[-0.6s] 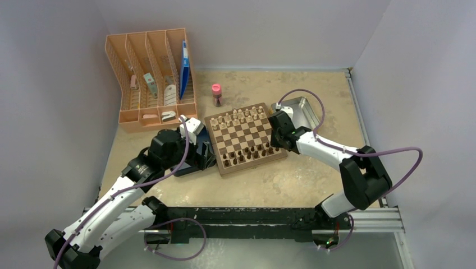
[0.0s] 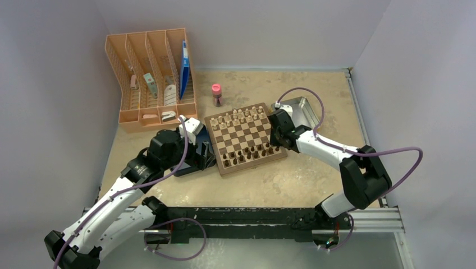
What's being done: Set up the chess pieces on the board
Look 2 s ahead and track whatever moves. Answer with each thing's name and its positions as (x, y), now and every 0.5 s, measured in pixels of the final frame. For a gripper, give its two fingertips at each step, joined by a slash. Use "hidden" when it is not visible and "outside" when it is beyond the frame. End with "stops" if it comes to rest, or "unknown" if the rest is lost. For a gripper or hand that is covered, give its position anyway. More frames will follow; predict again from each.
robot's left gripper: (198, 145)/(214, 155) (198, 145)/(214, 155) (199, 146)/(215, 155) (199, 136)/(216, 143) (195, 136)/(210, 143)
robot's right gripper: (273, 140)/(276, 140) (273, 141)/(276, 141) (271, 136)/(277, 136) (267, 113)/(289, 115) (274, 121)/(294, 121)

